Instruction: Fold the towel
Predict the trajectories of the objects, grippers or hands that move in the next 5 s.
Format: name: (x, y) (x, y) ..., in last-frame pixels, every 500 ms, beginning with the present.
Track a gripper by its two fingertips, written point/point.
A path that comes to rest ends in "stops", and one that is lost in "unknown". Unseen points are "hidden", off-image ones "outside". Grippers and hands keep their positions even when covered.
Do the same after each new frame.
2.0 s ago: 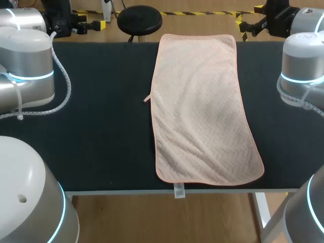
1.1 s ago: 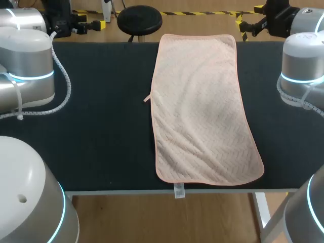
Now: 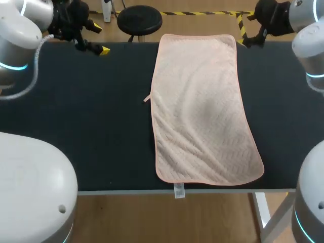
robot's left gripper: (102, 31)/(109, 50) (105, 34)/(108, 51) (126, 43)/(122, 61) (139, 58)/(136, 73) (150, 70)/(150, 85) (154, 82)/(153, 97) (156, 83)/(155, 99) (155, 84)/(155, 100) (157, 85)/(156, 101) (157, 86)/(157, 102) (158, 92)/(158, 96)
robot's right gripper: (237, 42)/(246, 21) (237, 42)/(244, 22) (233, 57)/(235, 36) (233, 71)/(235, 54) (236, 82)/(238, 64) (240, 93)/(240, 76) (238, 101)/(237, 84) (236, 103)/(235, 86) (236, 106)/(235, 89) (237, 106)/(235, 90) (235, 99)/(235, 94)

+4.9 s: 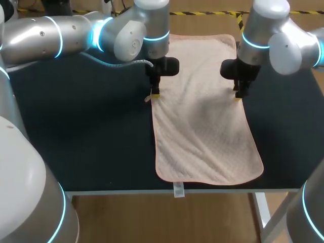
pink towel: (201, 111) (201, 111) (201, 111) (201, 111) (201, 110) (200, 106) (195, 95) (180, 66) (169, 31) (166, 34) (165, 53)
robot's left gripper: (158, 91)/(157, 97) (157, 94)/(157, 94) (157, 95)/(157, 95) (157, 95)/(157, 95) (157, 95)/(157, 95) (156, 89)/(156, 89) (148, 63)/(148, 63) (127, 21)/(127, 21) outside outside (114, 23)/(114, 23)
robot's right gripper: (236, 101)/(235, 93) (236, 94)/(236, 94) (235, 99)/(235, 90) (235, 106)/(233, 90) (235, 99)/(235, 94) (235, 88)/(235, 87) (231, 57)/(231, 56) (223, 15)/(223, 15) outside outside (217, 20)/(217, 19)

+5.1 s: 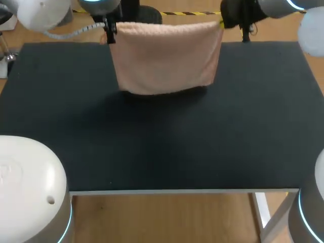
pink towel: (165, 57) (168, 75) (170, 93) (170, 97) (169, 97) (168, 97) (168, 98) stops
robot's left gripper: (114, 29)/(114, 30) (115, 56)/(115, 57) (119, 76)/(119, 76) (122, 80)/(122, 80) (124, 77)/(124, 78) (123, 76)/(123, 76) (123, 78)/(123, 80) (124, 64)/(126, 77) (122, 63)/(118, 79) (113, 69)/(108, 86) (111, 71)/(107, 89)
robot's right gripper: (218, 28)/(218, 27) (226, 55)/(226, 55) (225, 80)/(225, 79) (220, 83)/(220, 83) (215, 77)/(215, 77) (211, 79)/(211, 78) (210, 80)/(209, 73) (213, 82)/(210, 61) (216, 78)/(215, 56) (217, 79)/(217, 57) (219, 79)/(217, 57)

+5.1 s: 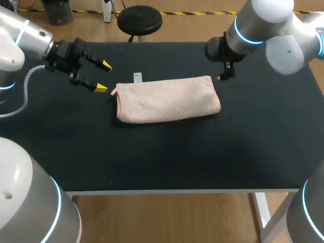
pink towel: (168, 100) (168, 100) (168, 100) (168, 100) (168, 100) (168, 100) (168, 100) (168, 100) (167, 100) (164, 98) (152, 97)
robot's right gripper: (219, 79)/(217, 57) (209, 75)/(215, 55) (210, 70)/(224, 57) (208, 81)/(225, 78) (206, 90)/(221, 92) (203, 94)/(218, 97) (199, 95)/(213, 99) (194, 94)/(208, 99) (198, 97)/(204, 99) (189, 88)/(190, 88) (157, 84)/(158, 84)

